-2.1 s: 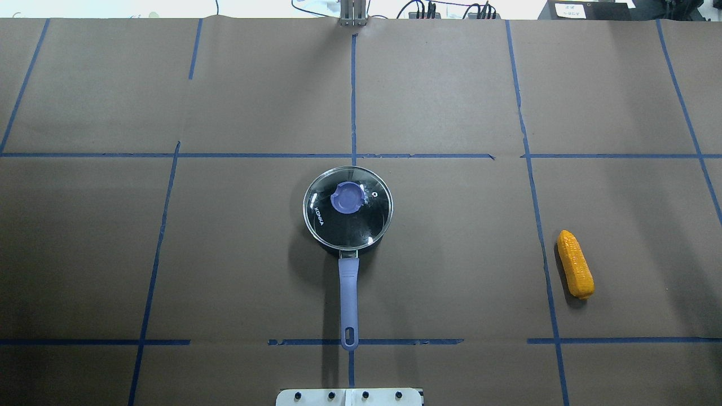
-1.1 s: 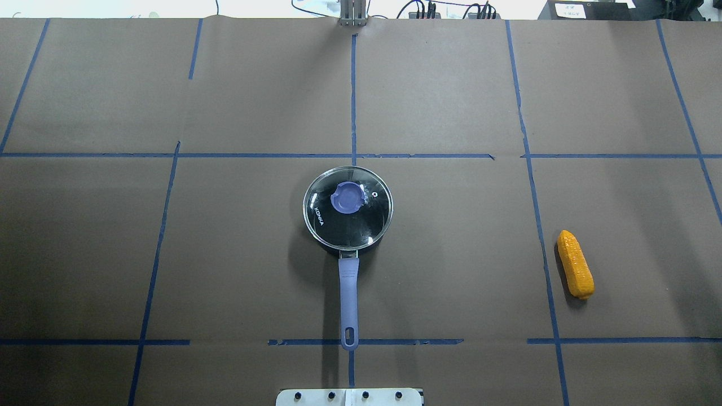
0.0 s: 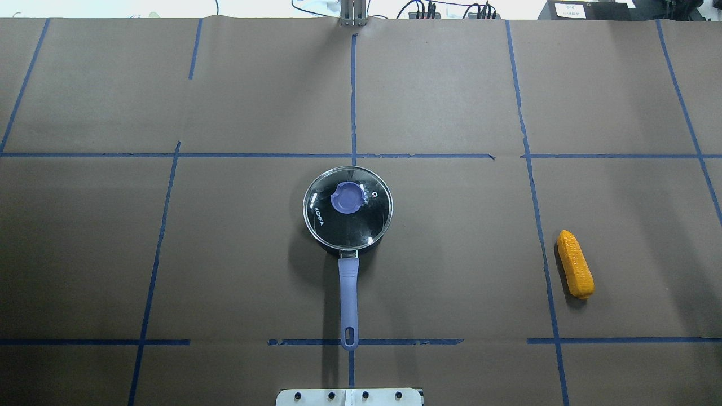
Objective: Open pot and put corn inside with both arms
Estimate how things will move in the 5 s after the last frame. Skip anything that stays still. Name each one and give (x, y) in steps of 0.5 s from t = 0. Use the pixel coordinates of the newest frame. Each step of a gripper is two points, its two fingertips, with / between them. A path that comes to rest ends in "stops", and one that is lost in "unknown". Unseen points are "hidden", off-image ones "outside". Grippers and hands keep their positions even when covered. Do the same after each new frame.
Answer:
glass lid with blue knob: (347, 208) (347, 208) (347, 208) (347, 208) (347, 208) (347, 208) (346, 204) (333, 182) (234, 190) (206, 211) (204, 226)
robot's left gripper: outside (84, 174)/(134, 175) (254, 192)/(304, 183) (315, 194)/(362, 178) (323, 206)/(367, 189) (327, 206)/(370, 189) (334, 209)/(365, 197) (318, 180)/(352, 170) (213, 186)/(248, 184) (188, 208)/(220, 207) (187, 223)/(218, 221)
robot's right gripper: outside outside outside outside outside outside outside outside outside outside (720, 187)/outside

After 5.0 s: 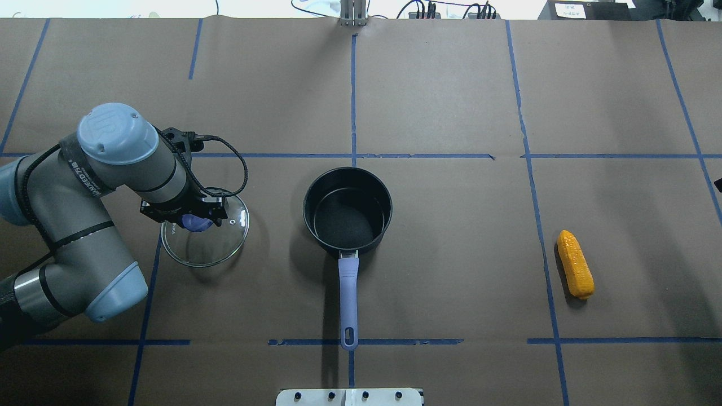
yellow corn cob: (575, 264) (575, 264) (575, 264) (575, 264) (575, 264) (574, 264) (541, 252) (460, 227) (360, 207) (349, 216) (344, 219)
robot's left gripper: (187, 223)/(218, 221) (183, 227)/(214, 225) (159, 218)/(205, 214) (144, 210)/(191, 204) (144, 209)/(191, 203) (147, 209)/(194, 202) (148, 206)/(196, 199) (123, 197)/(172, 187) (115, 197)/(164, 188) (110, 199)/(159, 190) (50, 195)/(100, 197)
robot's right gripper: (720, 187)/outside (699, 191)/outside (611, 201)/(653, 203) (551, 234)/(592, 237) (547, 262)/(588, 262) (557, 268)/(583, 268) (545, 263)/(561, 263) (425, 217)/(442, 222) (346, 197)/(363, 205) (341, 208)/(366, 219) (433, 182)/(475, 197)

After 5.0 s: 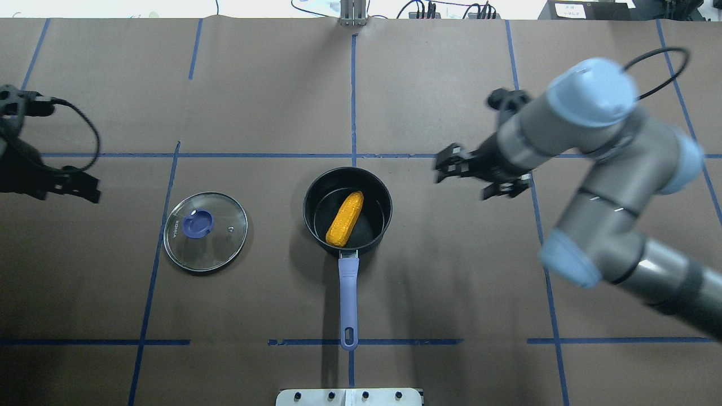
robot's left gripper: (48, 194)/(98, 197) outside outside outside outside stops
robot's right gripper: (436, 181)/(478, 196) (630, 169)/(671, 175) outside outside outside outside stops

